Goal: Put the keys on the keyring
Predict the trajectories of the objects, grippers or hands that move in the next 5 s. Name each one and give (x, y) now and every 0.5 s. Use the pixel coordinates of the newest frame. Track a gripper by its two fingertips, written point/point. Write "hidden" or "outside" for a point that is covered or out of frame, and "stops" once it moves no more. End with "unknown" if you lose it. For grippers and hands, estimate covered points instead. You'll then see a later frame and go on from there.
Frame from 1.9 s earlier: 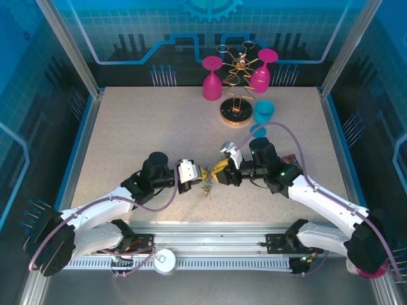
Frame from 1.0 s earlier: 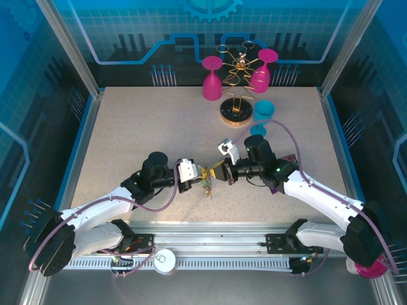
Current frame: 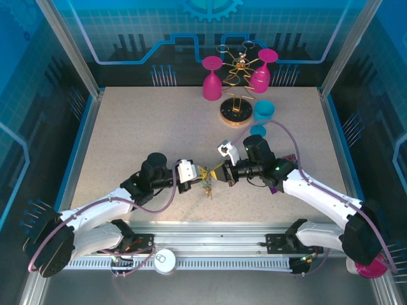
key with red tag: (209, 177) (211, 177) (213, 178) (214, 179) (214, 182) (214, 184) (214, 182) (214, 180) stops

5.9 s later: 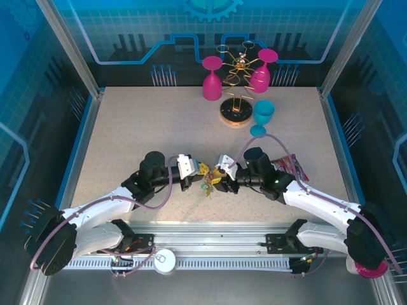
robot's right gripper: (211, 181)/(213, 174) (215, 175)/(215, 174) (217, 176)/(220, 168) (223, 163)/(227, 154) (216, 171)/(217, 163) (212, 172)/(213, 167) (211, 170)/(211, 169) (211, 170)/(211, 170) (207, 172)/(207, 172) (209, 173)/(210, 166) (210, 175)/(211, 169)

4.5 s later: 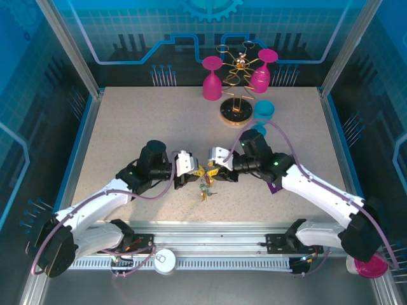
robot's right gripper: (209, 173)/(209, 166) (210, 175)/(211, 169) (210, 183)/(212, 175) (209, 177)/(209, 177) (208, 180)/(209, 178) (214, 173)/(215, 167) (209, 172)/(210, 167) (208, 171)/(208, 171) (208, 172)/(208, 171) (206, 174)/(206, 173) (212, 176)/(213, 170)

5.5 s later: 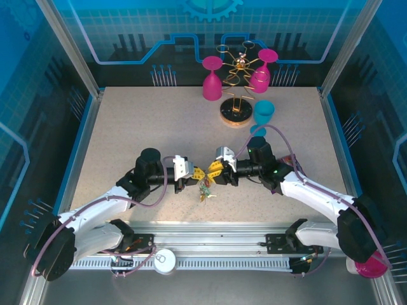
metal keyring plate with keys: (204, 184) (205, 184) (204, 184) (203, 183) (204, 182) (204, 182) (204, 181) (203, 180) (199, 178) (204, 180) (206, 181)
key with red tag: (207, 182) (207, 182) (207, 181) (206, 181) (206, 181) (207, 181) (207, 180) (207, 177) (206, 175) (208, 172) (211, 171)

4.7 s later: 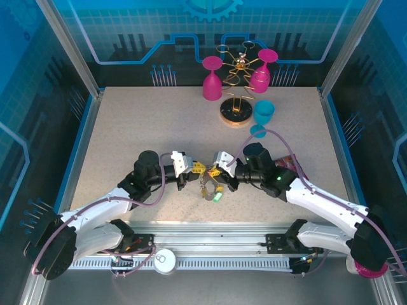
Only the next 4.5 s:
metal keyring plate with keys: (209, 183) (203, 180) (210, 172) (190, 166) (179, 167) (195, 172) (201, 172) (205, 172) stops
key with red tag: (211, 172) (212, 171) (213, 164) (192, 157) (194, 164) (220, 175) (228, 173) (235, 172) stops
robot's left gripper: (205, 169)/(205, 169) (205, 171)/(205, 171) (199, 158)/(205, 177) (140, 132)/(166, 137) (126, 137)/(151, 132) (128, 139)/(154, 137) (118, 141)/(143, 138) (126, 146)/(148, 144) (129, 142)/(151, 140) (129, 143)/(150, 142)
robot's right gripper: (211, 173)/(211, 173) (215, 171)/(215, 171) (215, 162)/(215, 161) (182, 149)/(182, 149) (198, 165)/(198, 164) (229, 170)/(229, 170) (244, 166)/(251, 154) (270, 149)/(284, 146) (265, 145)/(280, 142) (265, 143)/(283, 141)

